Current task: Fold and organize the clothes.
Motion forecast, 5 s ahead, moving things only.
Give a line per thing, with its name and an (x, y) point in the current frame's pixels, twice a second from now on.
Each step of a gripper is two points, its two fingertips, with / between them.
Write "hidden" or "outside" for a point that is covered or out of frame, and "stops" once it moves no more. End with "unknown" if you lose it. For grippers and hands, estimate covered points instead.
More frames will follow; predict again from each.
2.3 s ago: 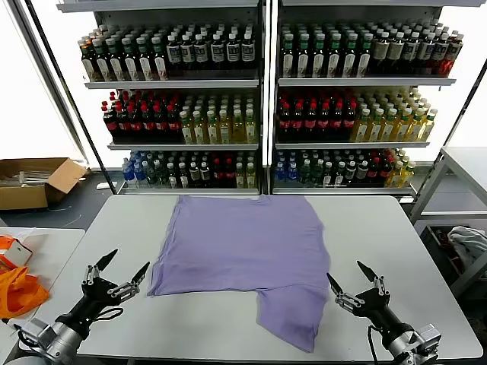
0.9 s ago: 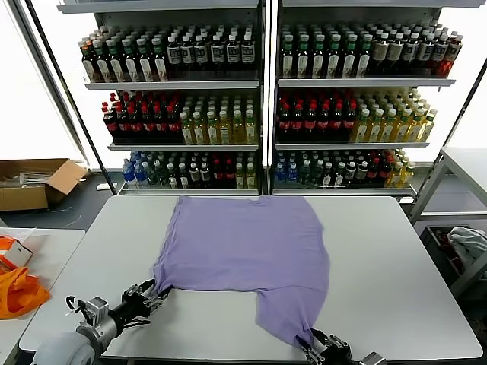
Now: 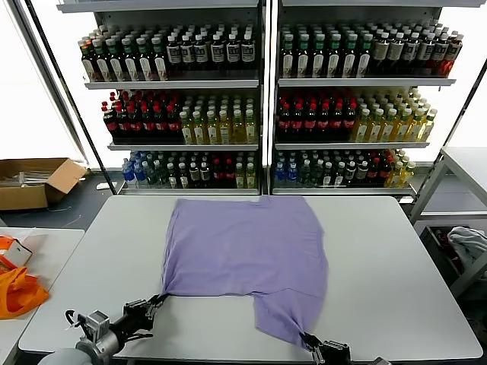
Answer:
purple T-shirt: (249, 258) (248, 258) (247, 258) (244, 250) (243, 244) (243, 242) (243, 242) (242, 243) (242, 250) (243, 266) (242, 282)
robot's left gripper: (165, 299)/(166, 300) (162, 307)/(164, 308) (159, 291)/(160, 291) (165, 275)/(167, 275) (167, 257)/(169, 257) (149, 252)/(165, 257) (150, 263)/(172, 268) (157, 271)/(166, 273) (159, 278)/(161, 279) (159, 296)/(160, 296) (147, 319)/(149, 320)
robot's right gripper: (305, 332)/(303, 333) (305, 333)/(303, 334) (310, 294)/(308, 295) (314, 245)/(312, 246) (306, 228)/(300, 229) (326, 238)/(305, 242) (327, 264)/(306, 268) (320, 269)/(315, 270) (323, 275)/(321, 276) (330, 294)/(328, 295) (337, 311)/(335, 312)

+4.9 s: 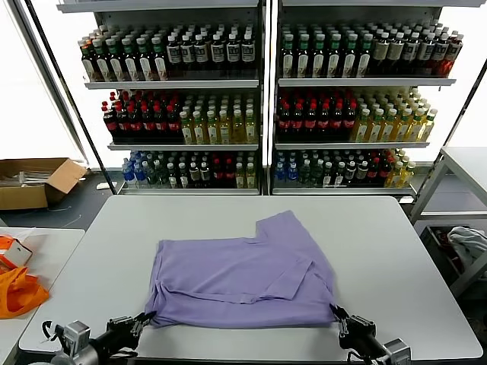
purple T-shirt: (243, 279) (241, 287) (241, 289) (241, 289) (241, 289) (241, 289) (241, 290) (241, 290) (241, 289) (241, 296) (241, 306)
robot's left gripper: (150, 316)/(151, 316) (135, 325)/(146, 330) (108, 298)/(135, 310) (114, 260)/(139, 269) (131, 244)/(154, 250) (151, 253)/(171, 259) (166, 257)/(173, 259) (168, 252)/(170, 253) (162, 242)/(164, 243) (160, 257)/(161, 258) (154, 288)/(156, 288)
robot's right gripper: (335, 309)/(333, 310) (340, 311)/(332, 314) (348, 277)/(322, 289) (330, 232)/(306, 245) (306, 214)/(286, 225) (296, 221)/(278, 230) (285, 228)/(278, 232) (287, 229)/(285, 230) (293, 227)/(291, 227) (300, 243)/(298, 243) (316, 281)/(314, 281)

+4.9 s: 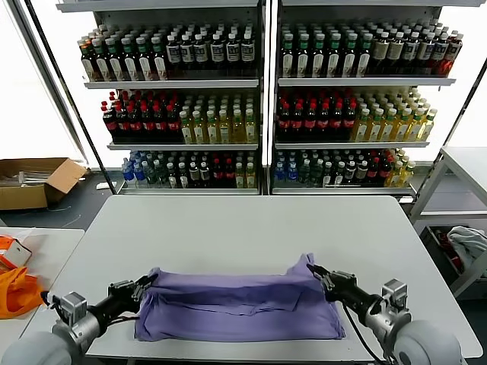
purple T-shirt: (240, 305) (243, 313) (243, 313) (243, 313) (243, 312) (243, 311) (243, 311) (243, 311) (238, 311) (226, 311) (210, 310)
robot's left gripper: (154, 279)/(156, 280) (142, 299)/(152, 304) (122, 290)/(151, 297) (128, 313)/(160, 312) (143, 314)/(157, 313) (100, 285)/(102, 285) (76, 278)/(89, 277) (111, 304)/(141, 303) (140, 312)/(162, 312) (148, 311)/(152, 311) (101, 301)/(103, 301)
robot's right gripper: (313, 275)/(312, 275) (333, 281)/(322, 285) (407, 238)/(376, 242) (442, 231)/(407, 231) (459, 222)/(422, 220) (462, 221)/(427, 217) (457, 225)/(423, 220) stops

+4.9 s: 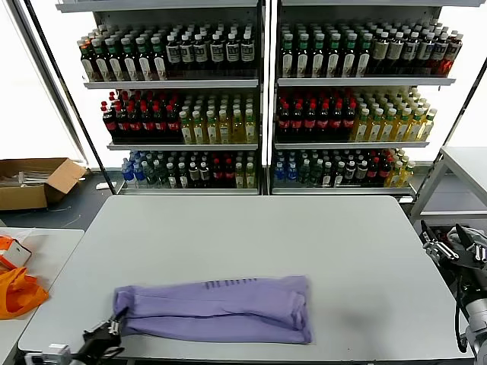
purple T-shirt: (216, 310) (187, 307) (159, 304) (160, 305) (163, 306) (164, 306) (165, 306) (169, 306) (153, 304) (119, 299) (111, 296)
robot's left gripper: (118, 306)/(120, 306) (31, 274)/(33, 274) (100, 270)/(102, 270) (168, 293)/(170, 293) (191, 298)/(205, 301) (145, 275)/(176, 278) (113, 284)/(143, 282) (129, 293)/(146, 291) (129, 289)/(132, 288) (39, 274)/(43, 273) (41, 253)/(45, 253)
robot's right gripper: (457, 227)/(423, 222) (453, 225)/(418, 221) (453, 225)/(418, 222) (449, 228)/(415, 224) (444, 229)/(410, 226) (436, 231)/(403, 228) (436, 232)/(402, 229) (438, 235)/(404, 231) (441, 234)/(407, 230) (434, 233)/(401, 230) (434, 233)/(401, 230)

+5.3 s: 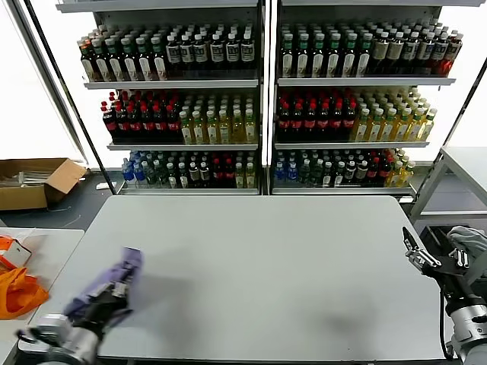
purple T-shirt: (106, 295) (187, 303) (204, 300) (204, 300) (208, 298) (219, 297) (253, 294) (288, 292) stops
robot's left gripper: (131, 269)/(134, 269) (218, 284)/(224, 282) (208, 269)/(225, 262) (153, 249)/(177, 245) (124, 245)/(150, 240) (108, 244)/(134, 238) (111, 245)/(137, 238) (112, 245)/(138, 238) (110, 248)/(137, 241) (112, 248)/(139, 241) (104, 242)/(134, 237)
robot's right gripper: (439, 232)/(404, 229) (414, 239)/(380, 240) (346, 257)/(317, 263) (277, 291)/(252, 301) (246, 301)/(234, 306) (265, 294)/(263, 295) (328, 293)/(321, 296) (354, 268)/(329, 276) (318, 272)/(290, 280) (317, 271)/(288, 279) (383, 226)/(351, 229)

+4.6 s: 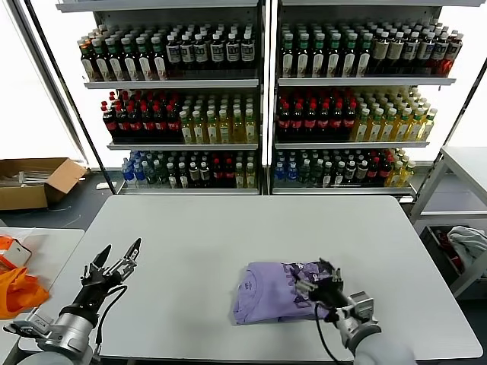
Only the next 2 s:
robot's left gripper: (110, 247)/(137, 240) (104, 240)/(134, 236) (100, 240)/(132, 239) stops
robot's right gripper: (321, 261)/(292, 269) (399, 225)/(367, 227) (426, 233)/(393, 232) (427, 241)/(394, 240) (433, 245)/(399, 244)

